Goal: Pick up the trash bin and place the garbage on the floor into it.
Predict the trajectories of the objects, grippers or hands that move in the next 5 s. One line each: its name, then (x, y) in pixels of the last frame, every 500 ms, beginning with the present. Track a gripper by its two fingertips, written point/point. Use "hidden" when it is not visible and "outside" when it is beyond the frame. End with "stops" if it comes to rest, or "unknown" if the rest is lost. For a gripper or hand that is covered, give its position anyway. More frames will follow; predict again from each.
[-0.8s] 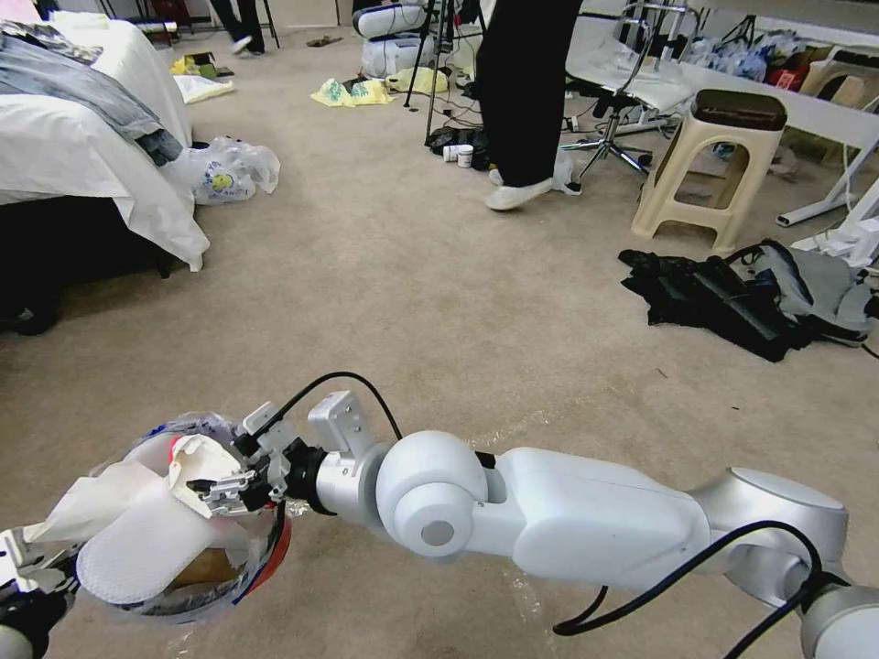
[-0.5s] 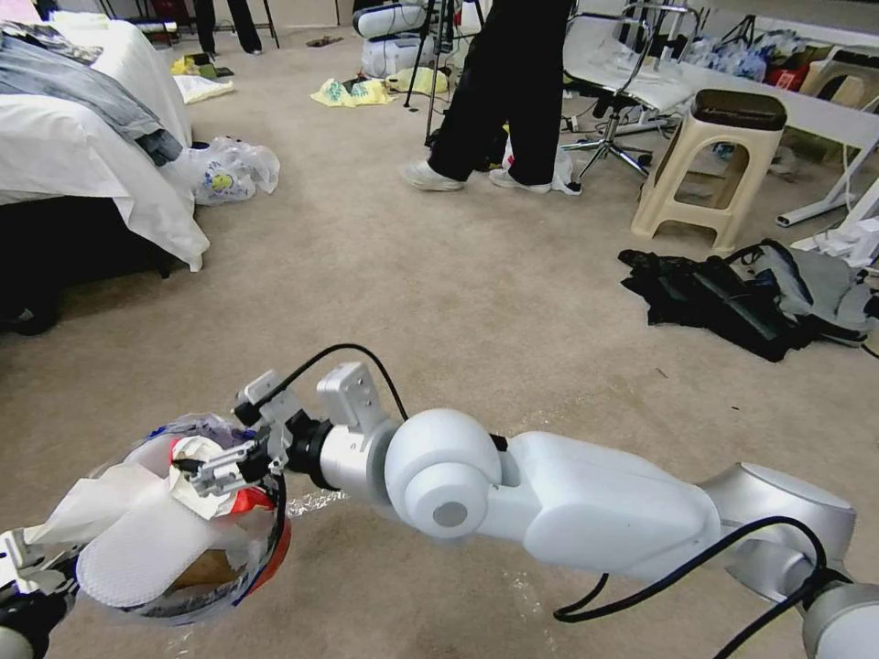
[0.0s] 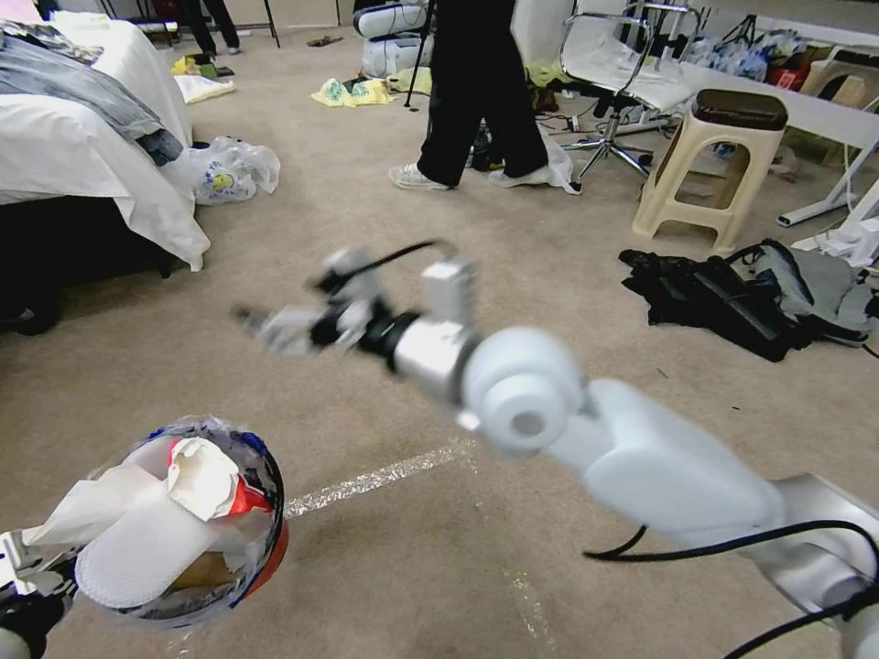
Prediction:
red trash bin with plastic liner: (188, 523) (184, 544) (182, 553) (188, 558) (192, 561) stops
crushed red and white paper cup: (213, 481) (206, 496) (201, 502) (205, 507) (208, 510) (211, 511) stops
robot's left gripper: (115, 521)/(116, 520) (114, 538)/(115, 538) (116, 553)/(117, 552) (126, 559)/(127, 558) (132, 565)/(133, 564) (99, 583)/(132, 558) (62, 606)/(117, 568) (44, 621)/(104, 581) (1, 634)/(71, 593) outside outside/(59, 430)
robot's right gripper: (307, 288)/(233, 315) (441, 193)/(375, 198) (469, 160)/(404, 157) (465, 162)/(400, 160) (468, 163)/(404, 162) (464, 161)/(399, 160) (460, 154)/(394, 153) (464, 148)/(398, 146) (464, 149)/(398, 147) (469, 158)/(404, 157) (542, 145)/(481, 138)

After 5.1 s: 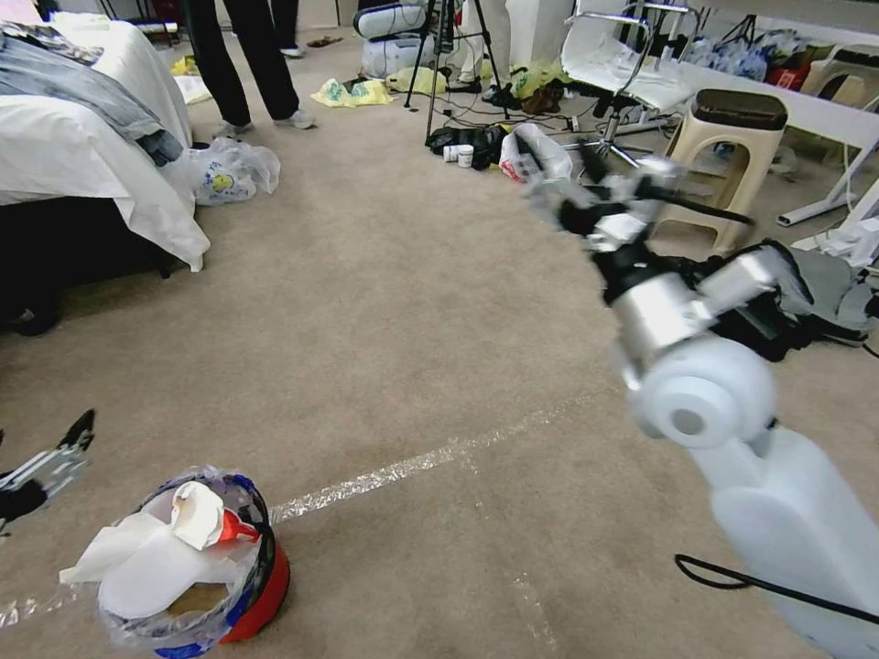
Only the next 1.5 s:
robot's left gripper: outside/(88, 417) (48, 408)/(147, 402) (88, 413)/(180, 409) (88, 409)/(180, 405)
robot's right gripper: (580, 139)/(518, 130) (748, 224)/(668, 222) (759, 331)/(673, 322) (729, 361)/(650, 351)

